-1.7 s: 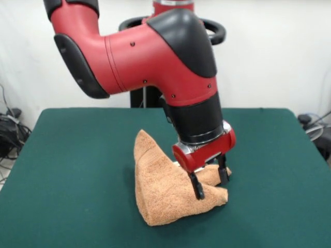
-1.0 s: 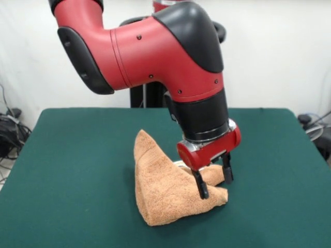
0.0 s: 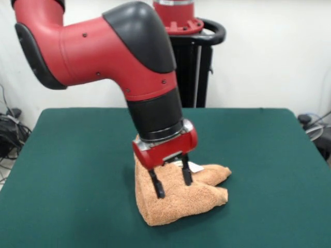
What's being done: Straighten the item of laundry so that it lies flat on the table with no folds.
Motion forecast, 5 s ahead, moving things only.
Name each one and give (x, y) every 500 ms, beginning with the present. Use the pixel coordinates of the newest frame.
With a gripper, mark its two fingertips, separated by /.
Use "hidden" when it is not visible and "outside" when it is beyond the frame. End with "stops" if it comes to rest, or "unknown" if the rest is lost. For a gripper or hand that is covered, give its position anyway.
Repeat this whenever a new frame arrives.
gripper: (190, 182)/(171, 192) (176, 184)/(158, 194) (185, 184)/(167, 194) (184, 176)/(167, 185) (180, 172)/(164, 181) (187, 170)/(171, 179) (191, 166)/(176, 175) (192, 168)/(177, 177) (197, 175)/(183, 183) (199, 177)/(184, 185) (193, 182)/(193, 182)

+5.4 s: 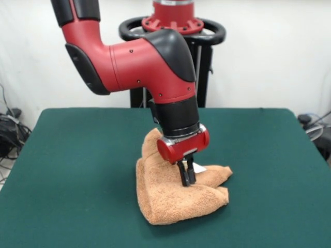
orange towel: (176, 185) (175, 185) (175, 185) (175, 185) (176, 185) (175, 186) (174, 187) (174, 187) (174, 188) (172, 191) (167, 196)
gripper: (194, 181)/(194, 181) (200, 174)/(195, 176) (207, 170)/(192, 178) (211, 170)/(197, 178) (215, 178)/(201, 186) (211, 180)/(196, 188) (209, 182)/(194, 191) (210, 187)/(195, 197) (210, 187)/(194, 197) (206, 188)/(190, 198) (187, 193)/(169, 203)

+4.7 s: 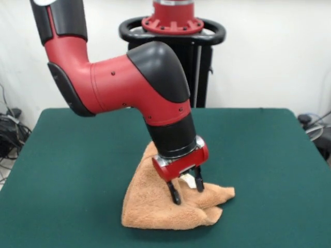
orange towel: (170, 192) (165, 198) (164, 198) (164, 198) (164, 198) (165, 198) (165, 199) stops
gripper: (202, 189)/(186, 199) (182, 193)/(164, 202) (165, 194)/(145, 203) (167, 194)/(147, 203) (183, 192)/(164, 201) (190, 196)/(172, 205) (195, 201)/(177, 210) (196, 204)/(178, 213) (192, 204)/(174, 213) (193, 206)/(175, 215) (202, 213)/(184, 221)

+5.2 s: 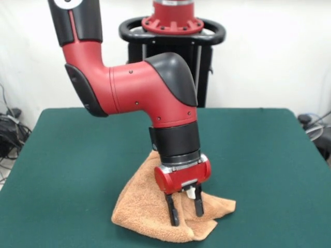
orange towel: (167, 201) (167, 201) (167, 202) (168, 204) (168, 204) (167, 204) (162, 205) (158, 206) stops
gripper: (201, 214)/(184, 222) (200, 215)/(183, 223) (199, 220)/(182, 228) (199, 229)/(180, 237) (199, 229)/(179, 237) (197, 227)/(178, 236) (186, 225)/(167, 234) (171, 224)/(151, 232) (159, 222)/(137, 230) (160, 221)/(138, 229) (184, 224)/(165, 231)

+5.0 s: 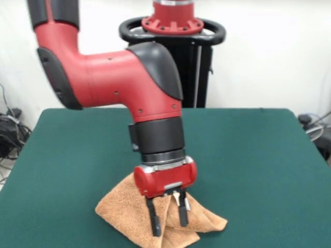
gripper: (181, 223)/(161, 231) (204, 230)/(186, 238) (173, 241)/(153, 247) (165, 244)/outside (173, 244)/outside (195, 242)/outside outside (153, 243)/(152, 243) (166, 239)/(146, 247) (169, 239)/(149, 247) (186, 244)/outside

